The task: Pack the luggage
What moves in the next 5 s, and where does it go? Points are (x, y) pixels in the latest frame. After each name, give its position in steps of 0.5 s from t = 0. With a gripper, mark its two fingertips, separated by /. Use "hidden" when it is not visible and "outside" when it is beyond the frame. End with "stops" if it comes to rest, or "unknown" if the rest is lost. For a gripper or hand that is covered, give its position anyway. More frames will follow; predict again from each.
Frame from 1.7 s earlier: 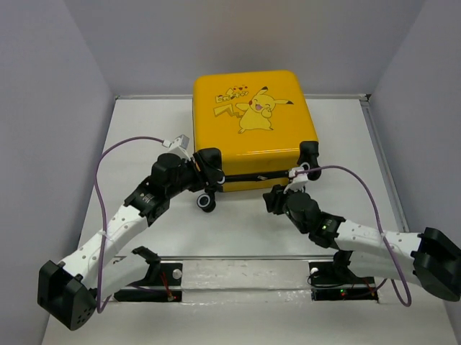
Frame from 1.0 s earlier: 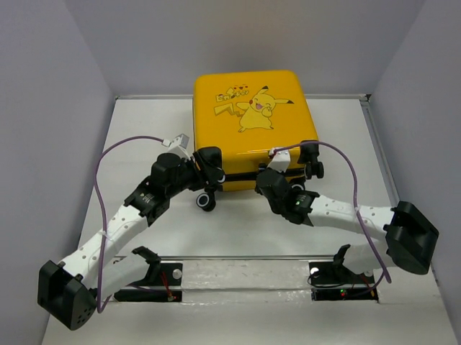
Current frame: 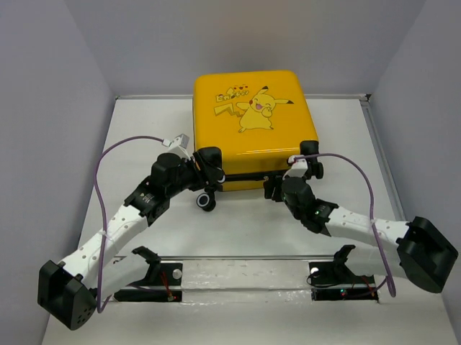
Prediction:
yellow Pikachu suitcase: (254, 132) (254, 132) (255, 133) (260, 135) stops
robot's left gripper: (213, 175)/(223, 172) (213, 175)/(223, 172) (213, 175)/(223, 172) (220, 177)/(230, 174) (220, 176)/(230, 173) (224, 174)/(233, 169) (221, 175)/(230, 170) (225, 177)/(233, 172) (228, 180)/(241, 176) (228, 179)/(240, 172) (226, 177)/(238, 171)
robot's right gripper: (265, 181)/(278, 181) (261, 179)/(268, 178) (261, 181)/(262, 181) (231, 189)/(232, 189) (221, 188)/(222, 188) (206, 192)/(207, 192) (191, 196)/(203, 191) (223, 218)/(242, 207) (228, 192)/(249, 181) (217, 182)/(238, 171) (217, 177)/(230, 171)

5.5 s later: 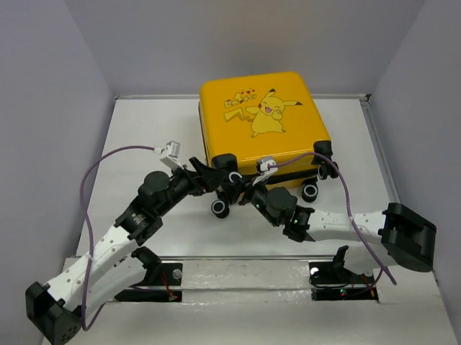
yellow Pikachu suitcase: (264, 134) (264, 134) (264, 134) (264, 134) (264, 134) (264, 134) (264, 134) (264, 136) (261, 137) (255, 138) (251, 139)
robot's left gripper: (212, 173)/(227, 171) (207, 196)/(210, 195) (213, 186)/(222, 187) (219, 186)/(224, 187) (219, 186)/(230, 189) (222, 187)/(224, 187) (222, 187)/(222, 187) (212, 182)/(212, 182) (203, 174)/(203, 174) (130, 141)/(146, 131) (149, 143)/(171, 141)
robot's right gripper: (223, 179)/(235, 174) (223, 180)/(236, 173) (223, 180)/(236, 174) (222, 180)/(235, 173) (222, 179)/(235, 173) (222, 180)/(235, 173) (222, 180)/(235, 174) (233, 187)/(245, 181) (225, 190)/(237, 183) (198, 188)/(211, 180) (238, 158)/(262, 147)

